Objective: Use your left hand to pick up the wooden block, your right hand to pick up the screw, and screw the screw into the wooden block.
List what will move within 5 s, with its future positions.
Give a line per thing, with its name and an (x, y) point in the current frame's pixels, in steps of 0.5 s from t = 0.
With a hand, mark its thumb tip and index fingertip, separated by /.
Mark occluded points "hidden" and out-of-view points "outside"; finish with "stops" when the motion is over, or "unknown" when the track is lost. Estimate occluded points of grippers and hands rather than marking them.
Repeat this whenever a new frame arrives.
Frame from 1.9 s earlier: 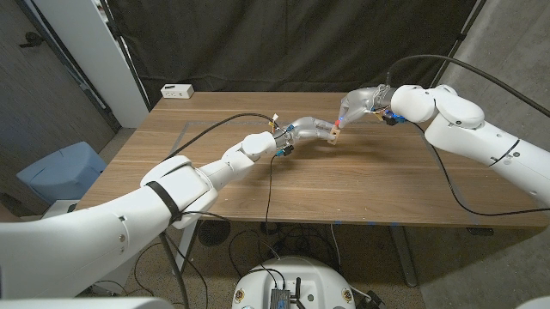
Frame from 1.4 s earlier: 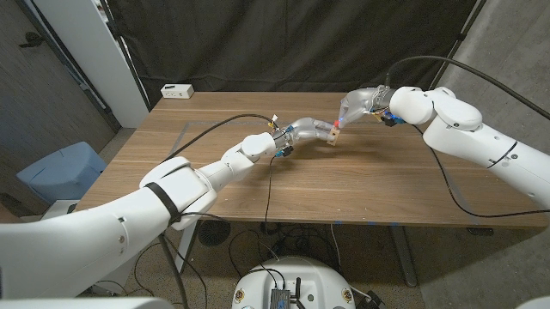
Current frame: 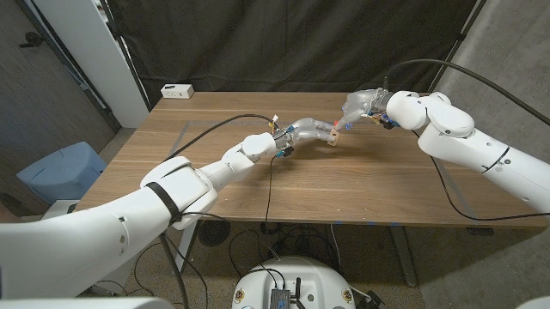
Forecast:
right hand: (336, 129)/(347, 126) (335, 129)/(346, 125) (334, 129)/(346, 123) (335, 127)/(344, 118) (338, 126)/(341, 116) (340, 126)/(339, 116) (340, 127)/(338, 118) (339, 128)/(338, 120) (339, 129)/(338, 121) stops

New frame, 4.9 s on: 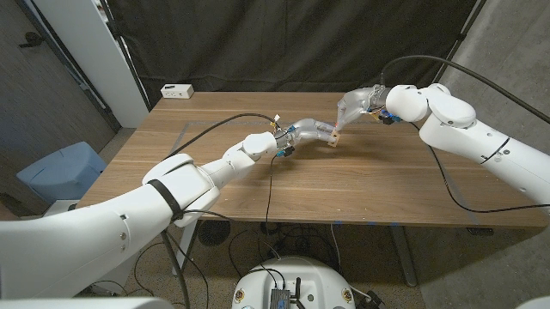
wooden block with holes: (333, 138) (333, 138) (334, 138) (334, 138) (333, 138) (333, 137) (332, 133) (331, 129) (331, 124) (332, 120) (334, 116)
red screw: (336, 126) (337, 127) (338, 128) (339, 127) (338, 127) (337, 126) (336, 123) (335, 119) (333, 116) (335, 111) (336, 106)
left hand: (331, 139)/(334, 130) (331, 139)/(334, 130) (331, 139)/(335, 130) (332, 139)/(335, 130) (332, 139)/(335, 130) (330, 138)/(333, 130) (330, 135)/(333, 126) (329, 131)/(332, 123) (329, 128)/(332, 120) (331, 124)/(333, 115) (332, 119)/(334, 110)
right hand: (337, 130)/(340, 124) (333, 130)/(343, 127) (330, 128)/(344, 126) (328, 126)/(345, 124) (328, 123)/(345, 124) (328, 118)/(345, 118) (332, 110)/(347, 113) (336, 103)/(349, 107) (340, 96)/(352, 101) (346, 92)/(355, 98) (353, 87)/(358, 95)

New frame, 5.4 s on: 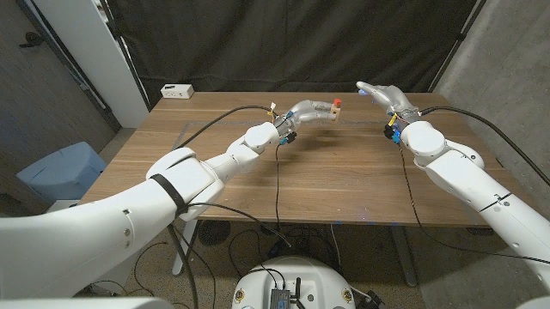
right hand: (357, 83)/(361, 93) (364, 83)/(364, 92) (370, 82)/(368, 92) (368, 82)/(364, 90) (365, 83)/(360, 89) (360, 84)/(356, 90) (355, 86)/(352, 92) (354, 89)/(350, 95) (352, 91)/(348, 98) stops

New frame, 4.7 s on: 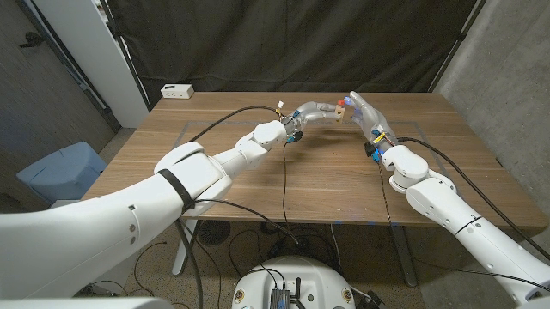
right hand: (352, 93)/(346, 100) (350, 93)/(345, 100) (349, 94)/(344, 100) (349, 95)/(345, 102) (349, 96)/(346, 103) (350, 98)/(346, 105) (349, 99)/(345, 106) (347, 100)/(343, 108) (350, 102)/(346, 110) (356, 102)/(353, 110) (360, 101)/(357, 108)

